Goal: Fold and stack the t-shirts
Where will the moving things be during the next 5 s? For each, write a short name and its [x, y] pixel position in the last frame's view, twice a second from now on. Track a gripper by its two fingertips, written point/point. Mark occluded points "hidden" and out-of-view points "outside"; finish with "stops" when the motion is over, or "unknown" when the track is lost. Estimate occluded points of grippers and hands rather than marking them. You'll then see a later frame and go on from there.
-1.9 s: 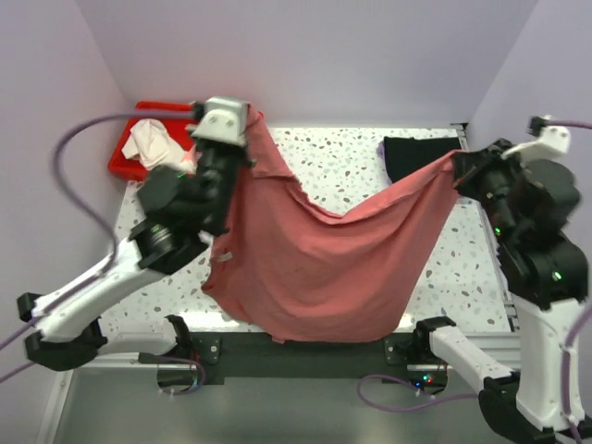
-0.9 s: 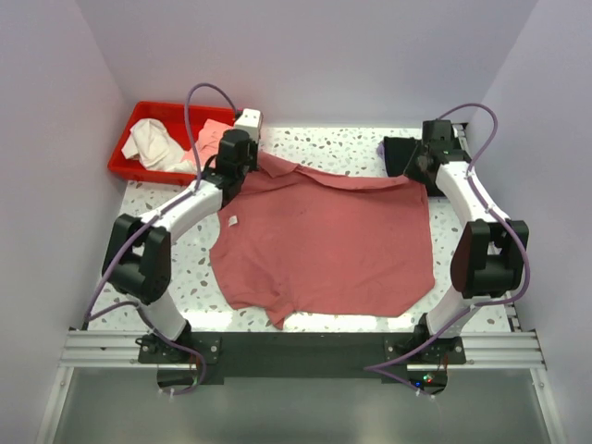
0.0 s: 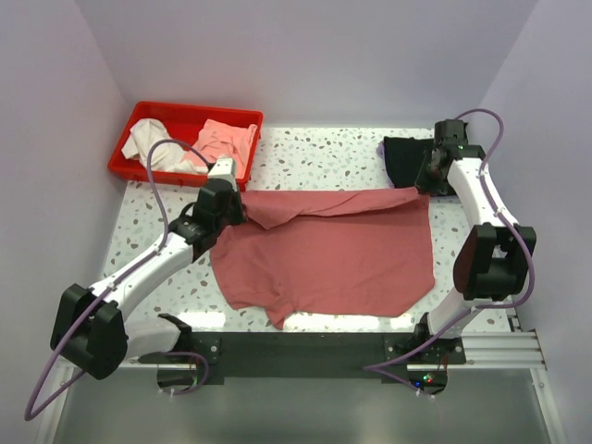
robot's left gripper: [242, 206]/[242, 206] [241, 229]/[241, 229] [241, 230]/[241, 230] [244, 214]/[244, 214] [244, 209]/[244, 209] [244, 208]/[244, 208] [244, 208]/[245, 208] [243, 210]/[244, 209] [239, 213]/[240, 213] stops
robot's right gripper: [422, 192]/[422, 192] [418, 199]/[440, 206] [392, 201]/[423, 208] [284, 248]/[306, 238] [258, 243]/[275, 234] [268, 237]/[271, 235] [273, 234]/[273, 234] [262, 233]/[269, 228] [260, 235]/[268, 229] [265, 239]/[272, 233] [273, 237]/[276, 235]

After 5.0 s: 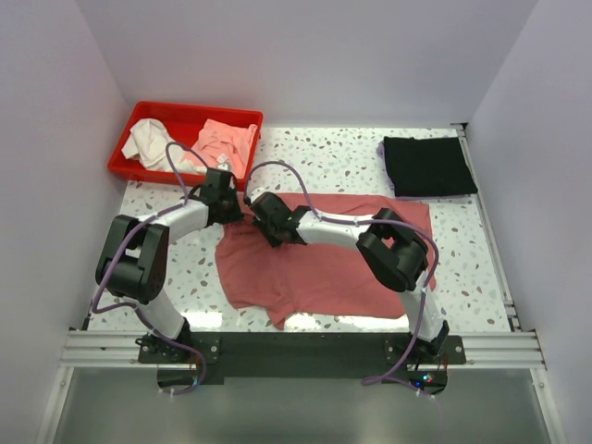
dusty red t-shirt: [325, 255] [325, 255] [325, 255] [325, 255] [325, 255] [325, 255] [325, 255] [325, 255] [325, 255] [318, 256] [307, 257]
robot's left gripper: [240, 216]/[240, 216] [240, 212]/[240, 212] [240, 210]/[240, 210] [240, 210]/[240, 210] [239, 208]/[240, 208] [239, 207]/[239, 207] [237, 227]/[237, 227] [241, 242]/[242, 242] [220, 255]/[250, 248] [234, 231]/[263, 224] [236, 225]/[263, 217]
robot's right gripper: [273, 237]/[275, 235] [271, 230]/[271, 230] [269, 236]/[275, 231] [265, 237]/[271, 231] [269, 231]/[269, 231] [273, 231]/[273, 231] [280, 234]/[280, 234] [289, 248]/[289, 248] [288, 266]/[308, 243] [331, 220]/[360, 214] [346, 217]/[375, 215]

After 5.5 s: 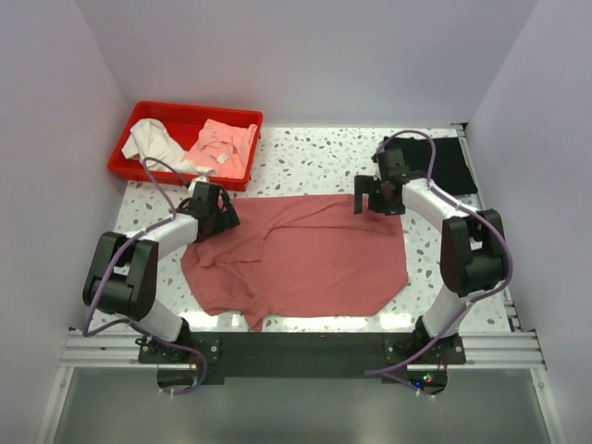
dusty red t-shirt: [296, 258] [288, 259] [284, 259] [284, 259] [284, 259] [284, 258] [284, 258] [284, 258] [284, 258] [286, 251] [285, 250]
robot's left gripper: [206, 233]/[233, 222] [194, 239]/[222, 227] [193, 238]/[221, 227] [193, 239]/[221, 228] [192, 239]/[221, 228] [191, 239]/[220, 228] [191, 239]/[220, 228] [201, 230]/[229, 217] [216, 273]/[245, 261] [216, 261]/[245, 252] [207, 245]/[238, 235]
robot's right gripper: [356, 212]/[384, 213] [356, 210]/[384, 214] [361, 209]/[381, 216] [369, 211]/[378, 215] [375, 213]/[375, 213] [381, 200]/[381, 200] [368, 196]/[395, 202] [323, 217]/[351, 213] [311, 264]/[337, 256] [325, 257]/[353, 253] [302, 259]/[326, 244]

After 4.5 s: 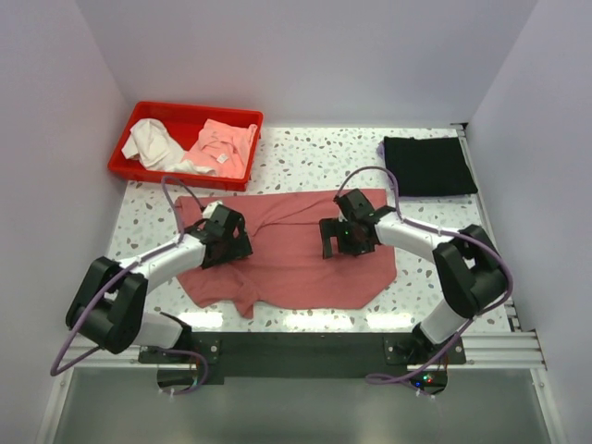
dusty red t-shirt: [286, 251] [285, 250] [284, 248] [284, 248] [284, 247] [287, 241] stops
robot's left gripper: [216, 261]/[245, 252] [207, 245]/[238, 235] [171, 249]/[202, 232] [170, 253]/[200, 236] [170, 252]/[201, 235] [173, 249]/[204, 233] [196, 259]/[225, 245] [222, 291]/[243, 271] [221, 283]/[233, 263] [226, 275]/[226, 274] [214, 266]/[214, 266]
robot's right gripper: [325, 257]/[353, 253] [302, 259]/[326, 244] [247, 330]/[251, 297] [244, 317]/[245, 305] [241, 306]/[241, 305] [239, 256]/[241, 255] [251, 249]/[253, 249] [260, 255]/[262, 255] [263, 260]/[267, 260] [258, 260]/[270, 257] [267, 237]/[293, 231]

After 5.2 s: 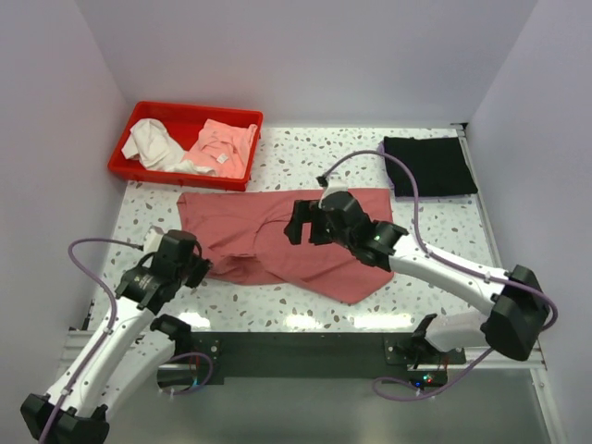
dusty red t-shirt: [289, 239] [283, 248] [282, 247] [281, 247] [279, 246] [275, 245] [275, 245] [275, 245] [277, 245] stops
robot's left gripper: [210, 265]/[210, 265] [194, 282]/[194, 282] [189, 286]/[189, 286] [195, 283]/[196, 283] [193, 280]/[193, 279] [192, 279]/[192, 278] [192, 277]/[193, 277] [194, 278]/[194, 278] [194, 278]/[194, 278] [194, 279]/[194, 278] [192, 283]/[193, 283]
robot's right gripper: [286, 230]/[315, 227] [364, 255]/[397, 263] [377, 281]/[398, 287] [373, 283]/[374, 284] [346, 246]/[357, 247] [334, 235]/[363, 236] [346, 251]/[361, 254] [342, 252]/[349, 254] [350, 254]/[355, 254] [357, 250]/[358, 250] [388, 276]/[389, 276]

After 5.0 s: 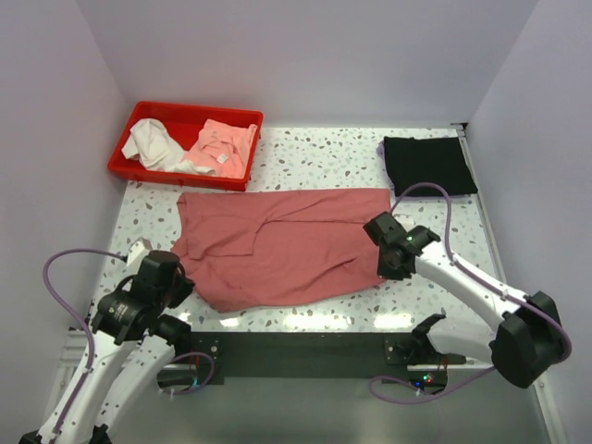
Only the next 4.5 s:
dusty red t-shirt: [280, 246] [288, 248] [291, 249] [291, 242] [291, 237] stops
robot's left gripper: [192, 283]/[193, 283] [191, 285]/[191, 285] [197, 273]/[198, 273] [200, 245]/[200, 245] [197, 227]/[197, 227] [199, 218]/[199, 217] [202, 215]/[217, 204] [189, 223]/[215, 203] [185, 238]/[209, 217] [177, 254]/[198, 229]
robot's right gripper: [389, 276]/[389, 276] [407, 295]/[408, 295] [402, 284]/[402, 284] [397, 251]/[398, 251] [398, 236]/[398, 236] [396, 229]/[397, 229] [375, 217]/[406, 222] [364, 220]/[395, 224] [304, 239]/[330, 223] [229, 249]/[241, 234]

